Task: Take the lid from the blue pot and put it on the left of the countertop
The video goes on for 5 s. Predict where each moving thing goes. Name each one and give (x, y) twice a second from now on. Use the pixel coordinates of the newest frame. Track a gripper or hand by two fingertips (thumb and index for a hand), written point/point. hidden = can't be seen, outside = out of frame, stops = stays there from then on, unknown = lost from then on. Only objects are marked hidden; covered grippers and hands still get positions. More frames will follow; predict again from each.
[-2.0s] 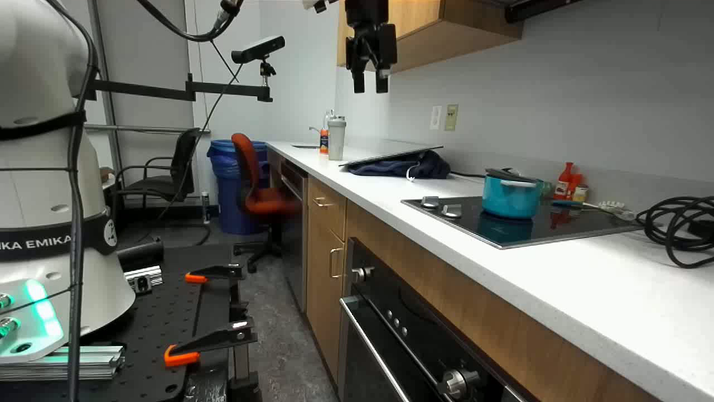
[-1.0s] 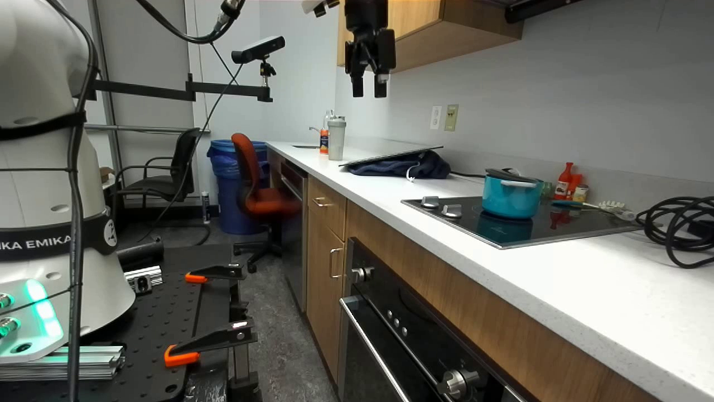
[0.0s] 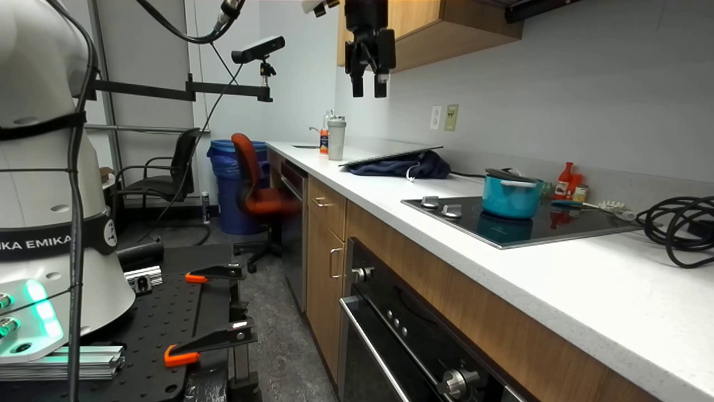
gripper: (381, 97)/(360, 97) (381, 103)/(360, 102) (374, 128)/(354, 125) (386, 141)/(366, 137) (406, 133)/(379, 134) (414, 132)/(386, 134) (414, 133)/(386, 135) (433, 141)/(403, 142) (473, 140)/(442, 144) (483, 135)/(449, 141) (474, 133)/(440, 138)

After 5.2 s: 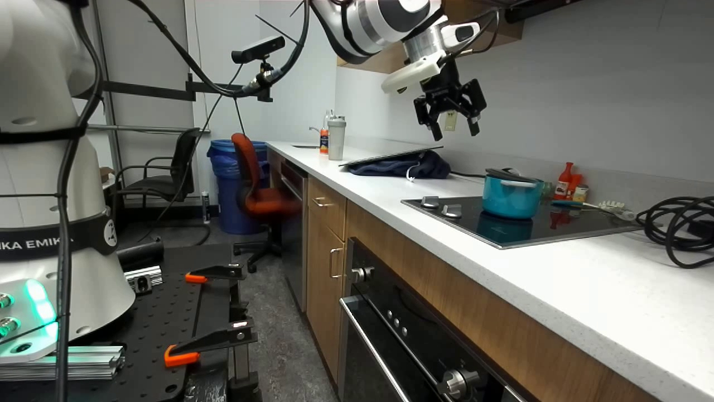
gripper: (474, 134)/(440, 139) (490, 147)/(455, 151) (520, 153)/(485, 155) (526, 158)/(498, 158) (523, 162)/(501, 160) (536, 171)/(516, 168) (530, 176)/(511, 173) (525, 176)/(517, 175) (520, 175)/(520, 175) (517, 168)/(517, 168) (517, 169)/(517, 169)

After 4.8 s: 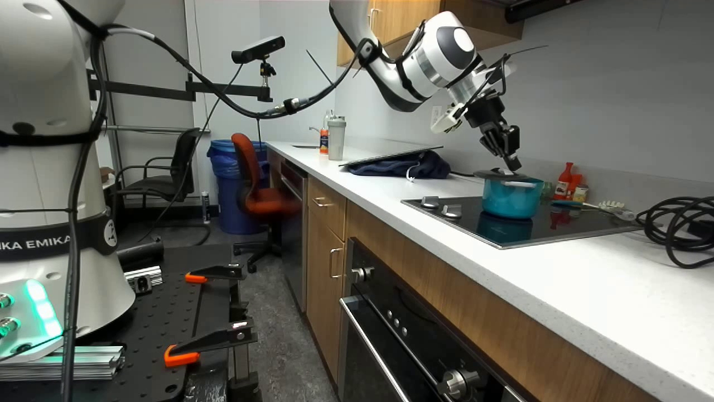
glass pot lid with dark rim: (499, 174) (499, 172) (495, 184) (493, 192) stops
gripper: (516, 168)/(516, 168) (520, 172)/(519, 172) (505, 164)/(505, 164) (498, 164)/(498, 164) (498, 160)/(486, 164) (494, 159)/(473, 167) (494, 174)/(474, 179) (492, 186)/(471, 186) (499, 188)/(476, 187) (492, 196)/(477, 193) (491, 198)/(486, 197)

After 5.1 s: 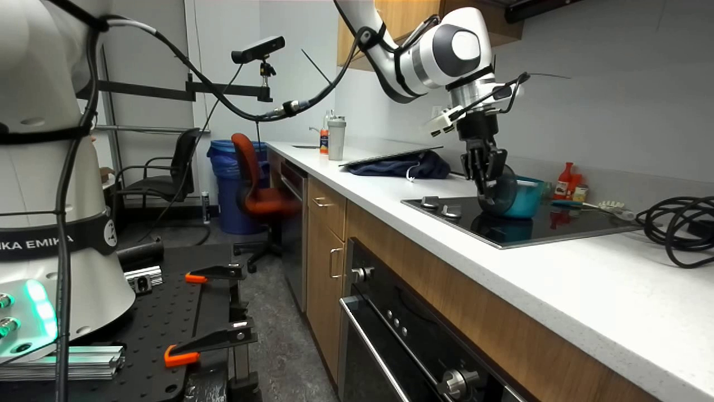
glass pot lid with dark rim: (498, 190) (480, 179) (451, 163) (423, 167) (405, 172) (404, 178) (403, 185) stops
human hand: outside outside (91, 105)/(104, 110) (101, 107)/(120, 113) (108, 107)/(134, 112) (105, 100)/(128, 104) (101, 93)/(122, 96) outside outside outside outside
gripper: (491, 198)/(486, 197) (475, 186)/(471, 186) (450, 170)/(445, 169) (422, 172)/(417, 172) (409, 178)/(400, 177) (409, 180)/(386, 177) (414, 170)/(388, 168) (423, 162)/(396, 161) (436, 156)/(408, 156) (440, 152)/(411, 153) (434, 142)/(406, 144)

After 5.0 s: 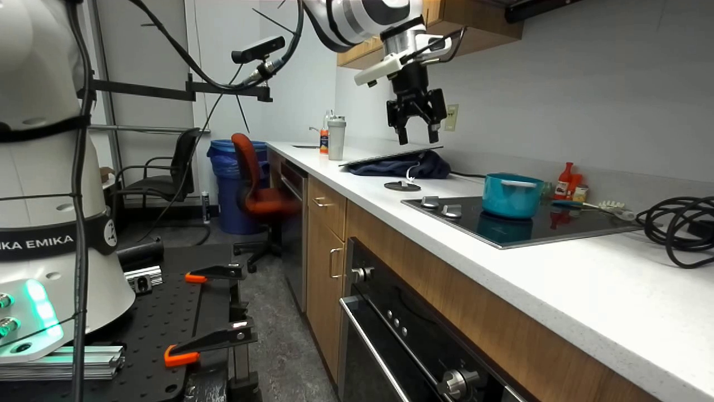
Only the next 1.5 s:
gripper: (434, 142)/(406, 144) (431, 123)/(405, 129) (425, 103)/(402, 112) (427, 83)/(404, 94)

